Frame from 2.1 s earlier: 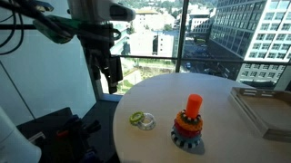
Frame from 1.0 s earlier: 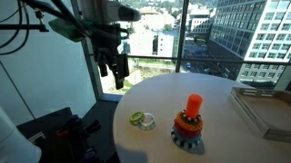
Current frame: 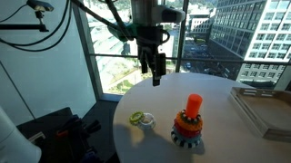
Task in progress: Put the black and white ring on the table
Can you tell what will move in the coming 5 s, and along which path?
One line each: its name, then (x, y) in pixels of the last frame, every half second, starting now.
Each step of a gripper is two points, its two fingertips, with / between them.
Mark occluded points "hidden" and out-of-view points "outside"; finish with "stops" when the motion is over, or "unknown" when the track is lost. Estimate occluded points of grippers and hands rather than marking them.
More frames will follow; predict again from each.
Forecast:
small black and white ring: (191, 117) (191, 117) (191, 117) (191, 117) (191, 117) (192, 117) (192, 117) (193, 117) (195, 116) (197, 107) (198, 94)
gripper: (154, 86)/(144, 74) (168, 91)/(158, 78) (169, 92)/(161, 79) (175, 103)/(170, 88) (180, 115)/(176, 99) (189, 122)/(183, 105) (192, 124)/(186, 107) (191, 124)/(187, 110) (192, 122)/(188, 110) (194, 115)/(190, 103) (195, 102)/(191, 91)

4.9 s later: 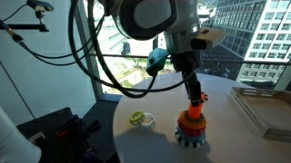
small black and white ring: (199, 98) (195, 82) (172, 80) (160, 89) (157, 98) (156, 105) (156, 109) stops
gripper: (195, 106)/(191, 95) (190, 90)/(186, 80) (169, 86)/(164, 77) (157, 94)/(153, 86) (155, 102)/(151, 95) (154, 109)/(151, 101) (153, 115)/(149, 107) (154, 117)/(149, 105) (153, 115)/(149, 103) (149, 107)/(143, 97) (145, 95)/(138, 85)

